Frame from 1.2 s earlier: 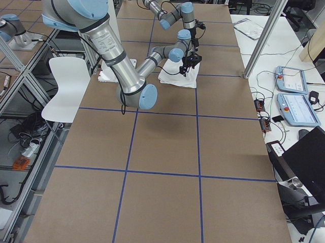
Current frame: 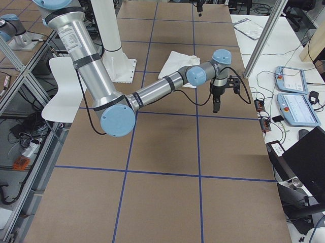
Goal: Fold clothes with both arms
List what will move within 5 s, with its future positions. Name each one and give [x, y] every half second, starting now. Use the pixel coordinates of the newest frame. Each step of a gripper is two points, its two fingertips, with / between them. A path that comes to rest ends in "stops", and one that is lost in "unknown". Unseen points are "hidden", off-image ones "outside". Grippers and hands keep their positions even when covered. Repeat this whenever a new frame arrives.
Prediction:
robot's left gripper: [201, 14]/[200, 19] [195, 1]/[192, 6] outside/[186, 2] outside/[181, 2] outside outside stops
robot's right gripper: [214, 98]/[214, 110] [207, 126]/[211, 140] [190, 149]/[194, 166] [184, 155]/[185, 173] [182, 156]/[182, 174] [176, 158]/[175, 177] [172, 160]/[169, 179] [172, 161]/[170, 179] [173, 160]/[171, 178] stops

